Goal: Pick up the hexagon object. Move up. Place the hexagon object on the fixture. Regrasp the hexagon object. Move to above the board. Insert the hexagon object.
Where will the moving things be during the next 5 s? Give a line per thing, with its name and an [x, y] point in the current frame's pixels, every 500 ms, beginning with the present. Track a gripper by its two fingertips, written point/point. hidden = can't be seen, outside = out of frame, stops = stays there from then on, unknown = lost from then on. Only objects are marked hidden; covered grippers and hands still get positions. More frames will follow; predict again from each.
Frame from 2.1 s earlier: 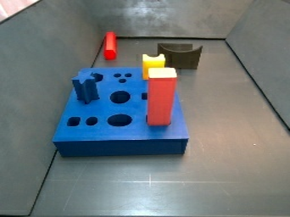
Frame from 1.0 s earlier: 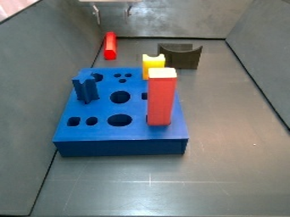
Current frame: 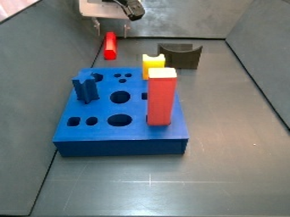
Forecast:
red hexagonal peg: [110, 46] [110, 46] [110, 46] [109, 46] [107, 45] [107, 36] [107, 27] [106, 16] [105, 4] [109, 0] [118, 0]
gripper: [124, 37]/[102, 36] [124, 42]/[103, 41] [118, 42]/[108, 41] [118, 41]/[108, 41] [116, 40]/[106, 39] [117, 31]/[106, 30] [117, 22]/[106, 22] [116, 12]/[105, 11] outside outside outside

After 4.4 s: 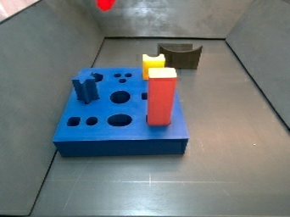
red hexagonal peg: [108, 0] [116, 0] [124, 0] [132, 0] [142, 0] [151, 0] [160, 0] [168, 0] [174, 0] [175, 4] [175, 21]
gripper: outside outside outside outside outside [158, 1]/[144, 1] [166, 2]/[153, 2] [173, 2]/[160, 2] [178, 2]/[165, 2] [179, 10]/[166, 10] [178, 32]/[166, 32]

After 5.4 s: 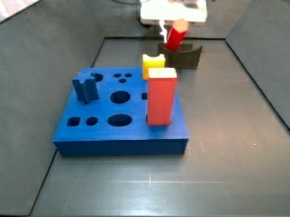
red hexagonal peg: [176, 37] [182, 43] stops
gripper: [179, 46]/[168, 45] [189, 49]/[164, 48] [193, 34]/[166, 33] [197, 16]/[168, 16] outside outside outside outside outside outside outside

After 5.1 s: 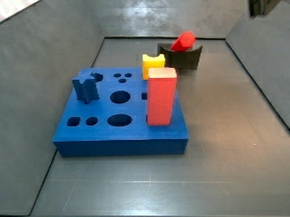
red hexagonal peg: [182, 43] [182, 43] [182, 43] [182, 40] [183, 31] [184, 13] [185, 0] [167, 0] [148, 0] [144, 2] [137, 8]
gripper: outside [202, 15]/[171, 14] [200, 32]/[170, 32] [192, 45]/[175, 45] [191, 32]/[178, 31] [194, 12]/[180, 11] outside outside outside outside outside

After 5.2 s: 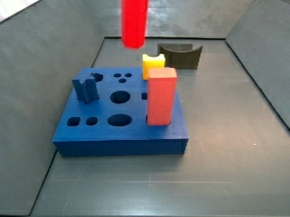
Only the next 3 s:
red hexagonal peg: [135, 10] [117, 23] [99, 37] [86, 41] [84, 43] [90, 52] [94, 59]
gripper: outside [127, 19]/[107, 15] [111, 21]/[92, 18] [94, 30]/[78, 26] [90, 31]/[74, 27] [99, 37]/[83, 33] [103, 55]/[88, 51]

